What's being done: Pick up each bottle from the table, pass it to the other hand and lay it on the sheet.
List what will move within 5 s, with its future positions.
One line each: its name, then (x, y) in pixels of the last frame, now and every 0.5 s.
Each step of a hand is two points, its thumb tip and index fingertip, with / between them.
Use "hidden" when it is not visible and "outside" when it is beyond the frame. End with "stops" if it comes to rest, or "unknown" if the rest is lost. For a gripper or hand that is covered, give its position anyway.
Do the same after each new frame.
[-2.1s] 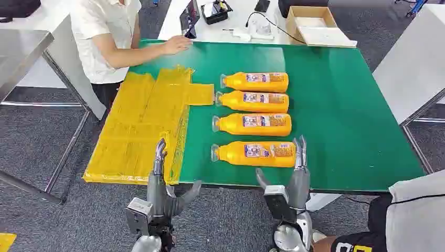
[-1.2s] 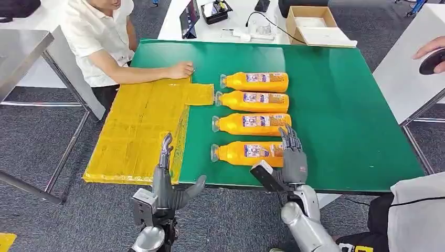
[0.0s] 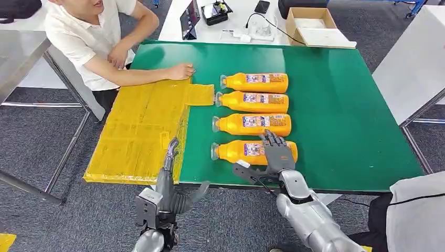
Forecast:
orange detergent bottle: (257, 152) (257, 152) (261, 148) (267, 144) (254, 148) (253, 151) (225, 163) (196, 171) (194, 172) (192, 172) (180, 165)
black and white controller: hidden (441, 55) (433, 61) hidden hidden hidden hidden hidden hidden hidden hidden
left robot hand: (207, 182)/(176, 138) (204, 183)/(172, 140) (204, 182)/(171, 139) (199, 179)/(165, 139) (195, 177)/(161, 138) (193, 175)/(159, 139) (199, 178)/(174, 147) (205, 178)/(179, 153) (199, 175)/(177, 155) (197, 176)/(177, 155) (188, 169)/(164, 150)
right robot hand: (254, 166)/(261, 134) (261, 166)/(271, 136) (271, 166)/(280, 140) (278, 168)/(288, 141) (266, 175)/(273, 148) (262, 178)/(272, 152) (235, 191)/(244, 161) (209, 198)/(216, 166) (205, 198)/(213, 166) (204, 202)/(211, 163) (205, 206)/(215, 160)
seated person's right-side hand: (110, 57)/(115, 68) (120, 65)/(122, 72) stops
hand with red bracelet: outside (439, 62)/(438, 44) (425, 68)/(423, 54) outside outside outside outside outside outside outside outside

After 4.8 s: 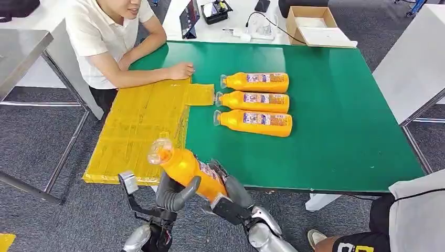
orange detergent bottle: (191, 173) (162, 154) (147, 145) (157, 144) (166, 145) (166, 144) (165, 144) (165, 143) (165, 143) (166, 143) (164, 128)
orange detergent bottle: (255, 123) (255, 123) (255, 123) (255, 123) (255, 123) (255, 123) (255, 123) (255, 123) (265, 130) (265, 144) (265, 152)
black and white controller: hidden hidden (412, 114) (377, 115) (382, 104) hidden hidden hidden hidden hidden (440, 55)
left robot hand: (198, 178)/(177, 155) (172, 156)/(146, 143) (165, 150)/(135, 138) (175, 158)/(161, 126) (182, 156)/(180, 132) (187, 156)/(186, 128) (195, 159)/(197, 123) (204, 144)/(183, 104) (192, 172)/(168, 124) (197, 178)/(172, 134) (210, 182)/(185, 139)
right robot hand: (204, 207)/(211, 161) (207, 204)/(222, 159) (238, 186)/(248, 148) (253, 193)/(264, 138) (244, 189)/(250, 134) (239, 191)/(245, 135) (237, 191)/(244, 136) (244, 179)/(253, 143) (265, 178)/(291, 145) (263, 172)/(301, 140) (264, 165)/(296, 131)
seated person's left-side hand: (189, 64)/(194, 70) (189, 64)/(194, 70) (189, 64)/(194, 70) (189, 64)/(194, 70) (189, 65)/(193, 70) (190, 65)/(194, 70) (189, 65)/(194, 70) (191, 65)/(197, 70) (235, 120)/(244, 127) (221, 125)/(227, 135) (195, 119)/(201, 131)
seated person's right-side hand: (119, 65)/(121, 72) (119, 65)/(121, 72) (119, 65)/(121, 72) (119, 65)/(121, 72) (119, 65)/(121, 72) (119, 65)/(121, 72) (97, 71)/(93, 82) (95, 81)/(92, 92) (102, 87)/(100, 99) (103, 88)/(102, 99) outside
hand with red bracelet: outside outside (393, 89)/(378, 101) (356, 92)/(346, 101) (355, 87)/(346, 97) (399, 58)/(388, 71) outside outside outside outside (444, 57)/(430, 44)

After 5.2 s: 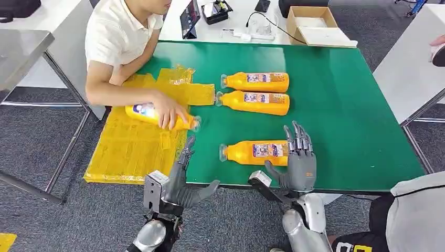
orange detergent bottle: (161, 116) (170, 72) stops
orange detergent bottle: (265, 152) (265, 152) (265, 152) (265, 150) (265, 149) (263, 145) (261, 140) (251, 140) (222, 147) (213, 145) (198, 154)
black and white controller: (440, 55) (435, 53) (431, 46) (428, 50) (424, 60) (417, 70) (428, 58) hidden hidden hidden hidden
left robot hand: (218, 182)/(193, 137) (223, 182)/(200, 137) (225, 182)/(203, 137) (230, 186)/(211, 139) (231, 184)/(212, 138) (231, 182)/(214, 135) (229, 176)/(210, 132) (218, 178)/(196, 143) (220, 182)/(200, 146) (218, 177)/(196, 142) (213, 169)/(187, 147)
right robot hand: (267, 162)/(286, 127) (265, 165)/(286, 132) (267, 166)/(287, 135) (269, 165)/(287, 131) (270, 164)/(284, 130) (273, 160)/(281, 133) (275, 159)/(282, 134) (260, 165)/(270, 140) (232, 174)/(240, 147) (217, 173)/(229, 146) (206, 183)/(214, 154)
seated person's left-side hand: (181, 111)/(188, 123) (190, 65)/(196, 74) (189, 60)/(201, 65) stops
hand with red bracelet: (444, 57)/(430, 44) (440, 59)/(421, 45) (432, 52)/(415, 39) (427, 55)/(411, 42) (421, 67)/(409, 53) (414, 73)/(401, 65) (429, 58)/(410, 61) outside (442, 78)/(438, 94) outside outside

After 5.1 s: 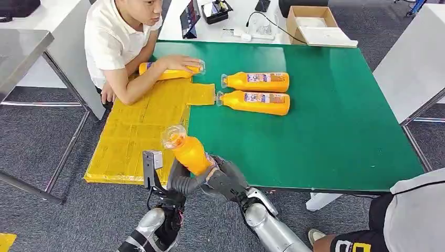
orange detergent bottle: (193, 157) (193, 157) (178, 150) (162, 144) (147, 137) (142, 140) (139, 142) (151, 144) (153, 143) stops
orange detergent bottle: (254, 102) (254, 102) (254, 102) (254, 102) (254, 102) (254, 102) (254, 102) (254, 102) (254, 102) (254, 102) (259, 119)
black and white controller: hidden hidden hidden hidden (428, 120) (401, 123) (383, 124) (405, 120) hidden hidden hidden
left robot hand: (211, 167)/(185, 148) (210, 167)/(185, 148) (195, 159)/(168, 141) (181, 151)/(151, 134) (166, 143)/(133, 127) (158, 149)/(140, 126) (154, 153)/(149, 126) (164, 153)/(164, 129) (166, 145)/(160, 120) (169, 137)/(156, 111) (172, 147)/(147, 117)
right robot hand: (203, 186)/(210, 156) (202, 186)/(209, 156) (207, 184)/(222, 150) (212, 182)/(235, 145) (217, 180)/(248, 139) (216, 177)/(252, 134) (215, 174)/(254, 129) (217, 175)/(250, 128) (232, 183)/(256, 131) (247, 190)/(261, 134) (251, 195)/(276, 139)
seated person's left-side hand: (189, 59)/(201, 65) (189, 59)/(201, 65) (189, 59)/(201, 65) (189, 59)/(201, 65) (189, 59)/(201, 65) (150, 44)/(150, 50) (125, 32)/(116, 37) (154, 38)/(152, 34) (187, 56)/(188, 58) (220, 74)/(224, 83) (238, 106)/(238, 115)
hand with red bracelet: outside outside outside outside (406, 103)/(394, 125) (377, 102)/(366, 118) (357, 102)/(348, 113) (374, 101)/(367, 113) outside outside outside

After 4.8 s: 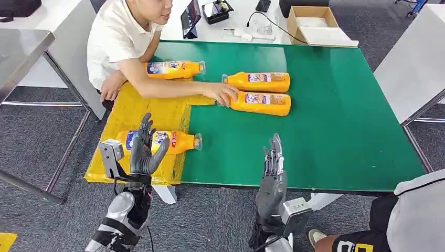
orange detergent bottle: (156, 143) (156, 143) (156, 143) (161, 127) (170, 95) (171, 91) stops
orange detergent bottle: (256, 102) (263, 143) (264, 150) (264, 150) (264, 150) (263, 148) (262, 144) (258, 141) (237, 145) (215, 150) (200, 157)
black and white controller: hidden hidden (431, 57) (416, 62) (409, 64) (405, 71) (406, 77) (416, 73) hidden hidden hidden
left robot hand: (168, 139)/(149, 113) (180, 161)/(145, 122) (199, 171)/(169, 124) (206, 172)/(179, 125) (212, 173)/(187, 125) (215, 173)/(193, 127) (218, 174)/(197, 129) (218, 173)/(198, 129) (212, 176)/(193, 134) (209, 177)/(188, 140) (211, 173)/(187, 140)
right robot hand: (258, 195)/(274, 136) (241, 194)/(280, 142) (261, 177)/(285, 138) (266, 172)/(290, 139) (269, 168)/(290, 136) (272, 164)/(288, 132) (277, 161)/(288, 134) (275, 162)/(284, 138) (249, 173)/(261, 146) (225, 181)/(239, 153) (210, 187)/(224, 157)
seated person's left-side hand: (236, 90)/(238, 99) (242, 128)/(239, 139) (184, 63)/(192, 72) (175, 100)/(176, 113) (177, 77)/(177, 89) (174, 78)/(182, 88) (185, 116)/(189, 120) stops
hand with red bracelet: outside outside (435, 63)/(413, 51) (415, 68)/(395, 57) (407, 70)/(388, 60) (402, 78)/(387, 67) (403, 82)/(390, 73) (414, 75)/(398, 74) outside outside outside

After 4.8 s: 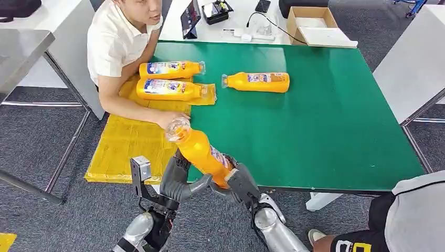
orange detergent bottle: (202, 155) (195, 160) (195, 160) (191, 165) (168, 145) (163, 138) (166, 149) stops
orange detergent bottle: (257, 82) (257, 82) (257, 82) (257, 82) (257, 82) (257, 82) (257, 82) (258, 83) (261, 86) (267, 119) (267, 147)
black and white controller: hidden hidden hidden hidden hidden (391, 139) (382, 139) (419, 104) hidden hidden (444, 59)
left robot hand: (211, 175)/(186, 145) (211, 169)/(188, 132) (210, 164)/(195, 141) (204, 162)/(179, 147) (188, 152)/(156, 129) (170, 152)/(172, 121) (181, 159)/(182, 134) (185, 159)/(184, 134) (199, 159)/(194, 128) (198, 151)/(192, 121) (182, 150)/(162, 118)
right robot hand: (212, 185)/(227, 156) (207, 191)/(219, 158) (204, 193)/(214, 156) (199, 202)/(215, 155) (227, 175)/(270, 136) (244, 161)/(300, 127) (231, 157)/(282, 122) (227, 158)/(276, 122) (222, 161)/(268, 124) (218, 164)/(263, 126) (242, 171)/(274, 134)
seated person's left-side hand: (186, 114)/(190, 119) (186, 114)/(190, 119) (186, 114)/(190, 119) (186, 114)/(190, 119) (209, 63)/(213, 67) (243, 72)/(252, 77) (243, 72)/(252, 77) (245, 74)/(253, 79) (248, 77)/(256, 83) (251, 109)/(259, 116) (250, 133)/(251, 141)
hand with red bracelet: outside outside outside outside (432, 116)/(428, 131) (367, 116)/(358, 127) (351, 122)/(346, 134) (400, 99)/(389, 107) (431, 84)/(420, 90) outside (444, 56)/(437, 47)

